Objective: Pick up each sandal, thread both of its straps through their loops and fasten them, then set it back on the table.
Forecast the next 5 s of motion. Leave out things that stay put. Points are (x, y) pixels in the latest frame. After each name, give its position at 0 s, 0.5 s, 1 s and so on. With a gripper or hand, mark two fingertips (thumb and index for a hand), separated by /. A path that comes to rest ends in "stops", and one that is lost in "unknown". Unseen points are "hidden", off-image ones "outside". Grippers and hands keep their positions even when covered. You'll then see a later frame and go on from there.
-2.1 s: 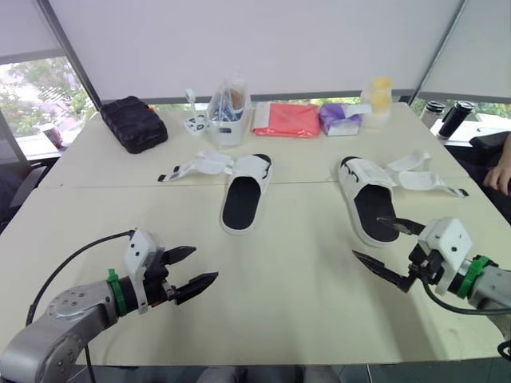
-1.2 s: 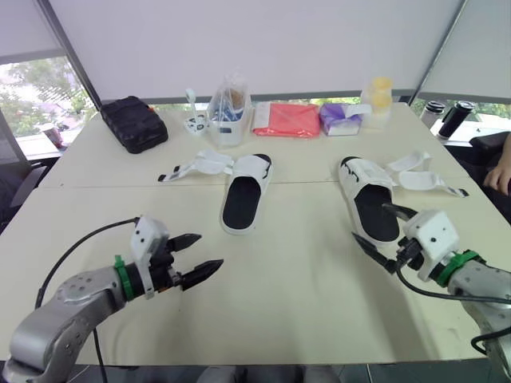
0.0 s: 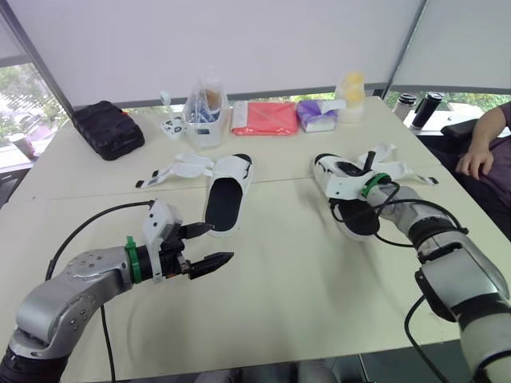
white and black strap sandal: (347, 195) (311, 243) (302, 251) (303, 251) (306, 251) (307, 251) stops
left gripper: (215, 227)/(235, 253) (213, 224)/(232, 250) (218, 227)/(237, 253) (233, 235)/(240, 252) (256, 255)/(258, 261) (266, 260)/(267, 267) (267, 261)/(268, 267) stops
right gripper: (329, 171)/(338, 164) (286, 238)/(282, 235) (279, 243)/(274, 240) (342, 240)/(338, 212) (340, 192)/(358, 165) (315, 192)/(312, 186) (313, 188)/(306, 170) (309, 184)/(306, 179) (295, 172)/(297, 168) (299, 250)/(295, 237) (324, 265)/(323, 234)
human hand: (492, 162)/(485, 175) (480, 155)/(473, 168) (479, 156)/(472, 168) (483, 158)/(477, 171) (484, 161)/(478, 174) (486, 162)/(480, 175) (488, 163)/(481, 175) (487, 162)/(481, 175) (488, 161)/(481, 174) (488, 163)/(481, 176) (493, 168)/(486, 181)

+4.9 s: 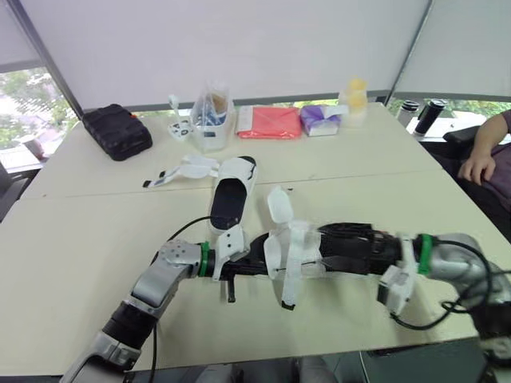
white and black strap sandal: (310, 253) (310, 253) (314, 255) (315, 255) (312, 253) (315, 253) (315, 253) (315, 253) (315, 254) (316, 254) (320, 256)
left gripper: (271, 263)/(272, 269) (269, 256)/(270, 263) (272, 255)/(273, 261) (273, 255)/(274, 261) (271, 248)/(271, 255) (274, 247)/(275, 253) (274, 247)/(275, 253) (274, 247)/(275, 253) (275, 247)/(275, 254) stops
right gripper: (319, 261)/(316, 229) (343, 283)/(348, 255) (295, 303)/(311, 286) (284, 286)/(287, 283) (307, 254)/(309, 251) (307, 236)/(308, 234) (302, 237)/(303, 235) (304, 234)/(306, 231) (304, 245)/(306, 243) (305, 260)/(307, 258) (332, 238)/(336, 237)
human hand: (493, 168)/(486, 180) (493, 169)/(487, 183) (499, 172)/(492, 185) (500, 172)/(493, 185) (497, 172)/(490, 184) (502, 172)/(495, 186) (501, 172)/(493, 185) (502, 172)/(495, 185) (502, 172)/(495, 185) (503, 172)/(496, 186) (507, 175)/(500, 188)

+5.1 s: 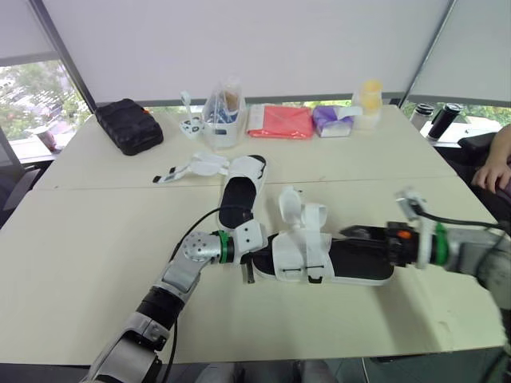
right gripper: (339, 232)/(343, 231) (329, 286)/(337, 274) (315, 295)/(322, 287) (310, 305)/(314, 300) (310, 346)/(313, 342) (308, 330)/(311, 325) (308, 296)/(311, 292) (310, 261)/(314, 257) (312, 226)/(317, 221) (313, 212)/(317, 209) (315, 194)/(317, 191)

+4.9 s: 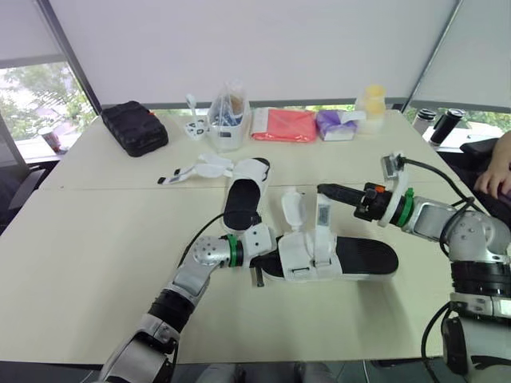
right gripper: (317, 188)/(319, 186) (307, 216)/(309, 214) (305, 221)/(307, 218) (324, 189)/(328, 191) (285, 202)/(289, 203) (269, 181)/(274, 184) (273, 183)/(278, 186) (273, 188)/(278, 190) (276, 183)/(282, 187) (279, 180)/(286, 186) (281, 185)/(287, 190)
human hand: (509, 181)/(504, 194) (509, 180)/(502, 193) (504, 177)/(497, 191) (502, 176)/(495, 189) (504, 174)/(497, 188) (503, 171)/(496, 184) (497, 168)/(490, 181) stops

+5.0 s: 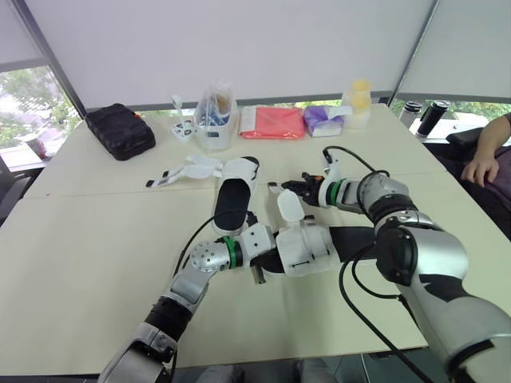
white and black strap sandal: (321, 247) (322, 247) (321, 246) (320, 245) (320, 244) (321, 247) (318, 238) (318, 239) (319, 239) (317, 236) (314, 231)
left gripper: (283, 247)/(283, 253) (283, 247)/(283, 253) (283, 246)/(284, 252) (283, 245)/(284, 252) (283, 244)/(284, 251) (285, 245)/(286, 251) (288, 243)/(290, 250) (288, 243)/(290, 250) (289, 244)/(291, 251) (292, 234)/(294, 242) (293, 228)/(294, 236)
right gripper: (281, 185)/(287, 190) (282, 182)/(286, 185) (279, 182)/(283, 184) (274, 183)/(278, 185) (268, 185)/(272, 186) (280, 216)/(284, 220) (293, 204)/(296, 212) (300, 191)/(299, 219) (294, 163)/(303, 168) (291, 179)/(299, 182) (283, 175)/(297, 182)
human hand: (497, 168)/(490, 182) (498, 168)/(491, 182) (498, 168)/(491, 182) (497, 168)/(490, 181) (497, 168)/(490, 181) (494, 169)/(487, 183) (491, 168)/(485, 182) (490, 168)/(483, 182) (493, 169)/(486, 183) (490, 166)/(483, 179) (484, 163)/(478, 176)

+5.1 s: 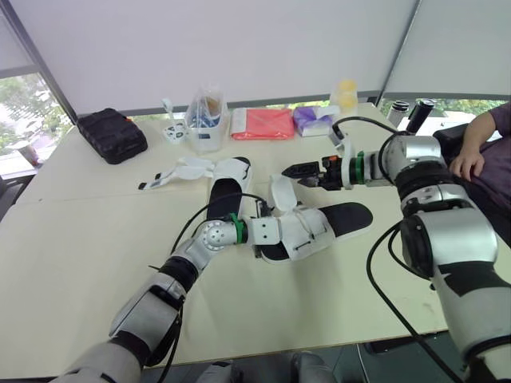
right gripper: (281, 173)/(297, 182) (291, 166)/(310, 170) (311, 163)/(334, 153) (283, 197)/(295, 189) (268, 188)/(279, 189) (271, 163)/(276, 164) (265, 193)/(270, 194) (253, 194)/(257, 195) (259, 175)/(263, 175) (265, 157)/(268, 155) (271, 164)/(275, 160)

